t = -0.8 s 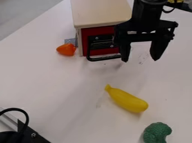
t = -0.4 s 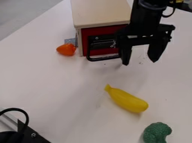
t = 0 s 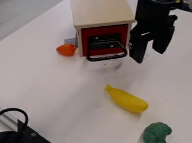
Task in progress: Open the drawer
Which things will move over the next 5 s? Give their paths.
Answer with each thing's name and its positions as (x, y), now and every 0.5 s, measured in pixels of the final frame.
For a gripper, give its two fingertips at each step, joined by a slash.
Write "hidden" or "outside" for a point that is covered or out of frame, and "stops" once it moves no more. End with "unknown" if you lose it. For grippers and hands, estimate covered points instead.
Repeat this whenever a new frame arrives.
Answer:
red drawer with black handle: (105, 41) (105, 41) (105, 41) (105, 41) (105, 41) (105, 42) (104, 43) (104, 44) (105, 47) (105, 49) (105, 50)
black robot gripper: (140, 63)/(161, 54) (124, 63)/(140, 52) (109, 63)/(118, 50) (98, 67)/(105, 53) (92, 71)/(100, 56) (91, 71)/(97, 59) (91, 71)/(96, 60) (92, 72)/(95, 63) (92, 77)/(95, 68) (91, 79)/(95, 70) (90, 81)/(94, 73)

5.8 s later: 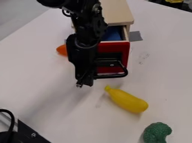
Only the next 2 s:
black robot gripper: (88, 86)/(92, 77) (87, 89)/(91, 80) (86, 94)/(92, 83) (80, 96)/(96, 81) (83, 84)/(104, 77)

